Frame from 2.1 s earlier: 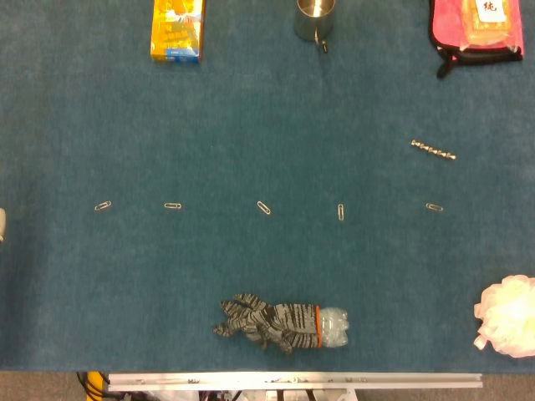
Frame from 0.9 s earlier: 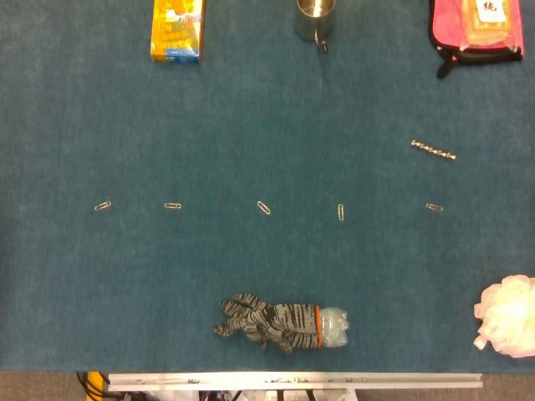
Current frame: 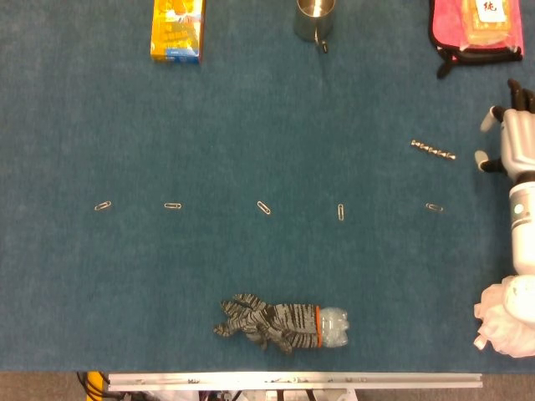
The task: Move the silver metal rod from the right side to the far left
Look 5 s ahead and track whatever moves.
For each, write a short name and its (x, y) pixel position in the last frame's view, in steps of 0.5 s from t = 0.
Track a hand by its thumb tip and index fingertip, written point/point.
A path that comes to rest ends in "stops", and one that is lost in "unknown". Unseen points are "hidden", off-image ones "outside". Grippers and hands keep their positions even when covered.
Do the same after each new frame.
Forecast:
right robot hand: (479, 153)/(484, 129) (462, 159)/(466, 140) (460, 161)/(463, 147) (465, 154)/(469, 142) (457, 153)/(459, 134) (453, 158)/(455, 145) (461, 162)/(464, 150) (458, 170)/(464, 150) (458, 159)/(462, 150) (458, 160)/(461, 149) (452, 163)/(455, 148)

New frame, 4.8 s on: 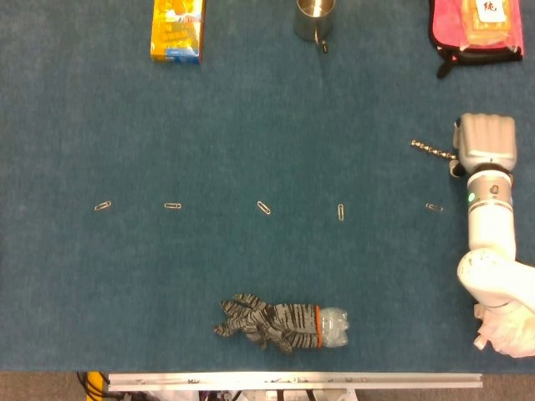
silver beaded metal rod: (433, 150) (433, 150) (433, 150) (433, 150) (433, 150) (433, 150) (432, 151) (430, 149) (442, 150) (457, 161) (452, 187)
right robot hand: (453, 163)/(456, 148) (449, 164)/(452, 147) (446, 164)/(448, 148) (448, 162)/(450, 150) (447, 161)/(449, 150) (446, 161)/(448, 151) (445, 160)/(446, 151) (445, 158)/(447, 150) (457, 159)/(459, 150) (472, 168)/(474, 160) (468, 193)/(468, 184)

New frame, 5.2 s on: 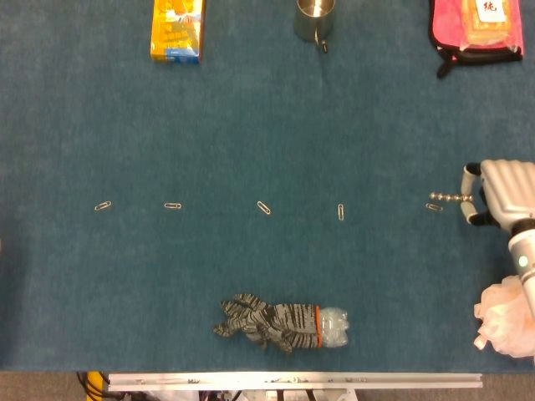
silver beaded metal rod: (451, 197) (456, 207) (445, 199) (419, 174) (380, 154) (342, 138) (300, 134) (261, 135) (235, 135) (215, 148) (217, 148)
silver paper clip: (434, 207) (433, 206) (426, 197) (400, 173) (363, 154) (327, 139) (286, 136) (249, 138) (226, 134) (216, 124) (220, 125)
right robot hand: (466, 203)/(466, 194) (469, 213)/(469, 204) (458, 204)/(458, 195) (431, 180)/(431, 171) (392, 158)/(391, 150) (352, 142)/(351, 134) (310, 137)/(308, 129) (270, 137)/(268, 130) (243, 138)/(234, 123) (229, 153)/(200, 102) (278, 141)/(251, 80)

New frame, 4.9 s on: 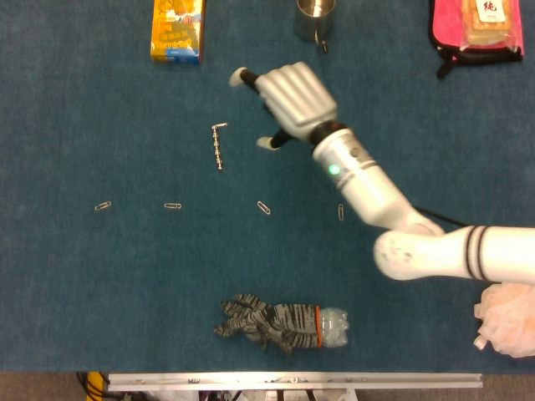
left robot hand: outside outside (38, 205)/(46, 164) (93, 186)/(109, 148) (136, 174)/(155, 146) (168, 166)/(190, 150) (182, 168)/(204, 157) (194, 170)/(221, 153) (195, 175)/(221, 160) (197, 178)/(222, 163) (200, 176)/(225, 160)
right robot hand: (260, 142)/(232, 83) (349, 134)/(327, 70) (432, 149)/(414, 89) (489, 157)/(476, 100) outside outside outside outside outside outside outside

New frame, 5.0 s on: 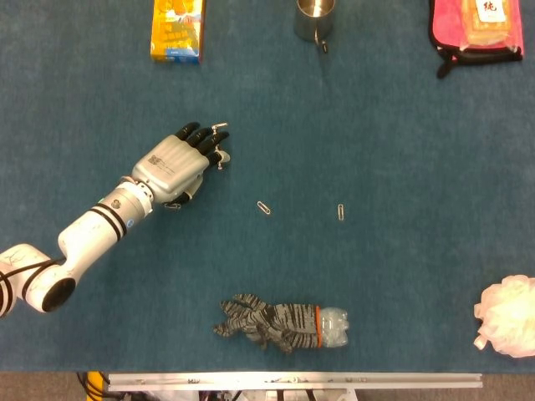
silver beaded metal rod: (217, 148) (206, 142) (191, 134) (191, 134) (189, 134) stops
silver paper clip: (220, 125) (212, 120) (203, 115) (203, 115) (206, 120) (209, 127) stops
left robot hand: (201, 176)/(227, 160) (186, 172)/(209, 154) (161, 164)/(182, 142) (161, 167)/(183, 146) (156, 164)/(177, 144) (145, 150)/(168, 124) (148, 140)/(157, 116) (166, 130)/(167, 116) (174, 128)/(176, 113) (171, 133)/(171, 123) (171, 142)/(168, 127)

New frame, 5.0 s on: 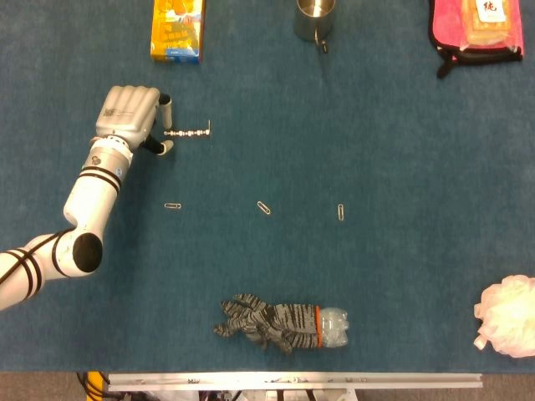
left robot hand: (171, 143)/(168, 127) (175, 140)/(171, 124) (177, 142)/(175, 119) (177, 141)/(175, 121) (178, 140)/(174, 123) (178, 141)/(174, 126) (177, 137)/(174, 127) (176, 135)/(175, 128) (176, 136)/(175, 129) (175, 137)/(173, 130) (172, 142)/(171, 134)

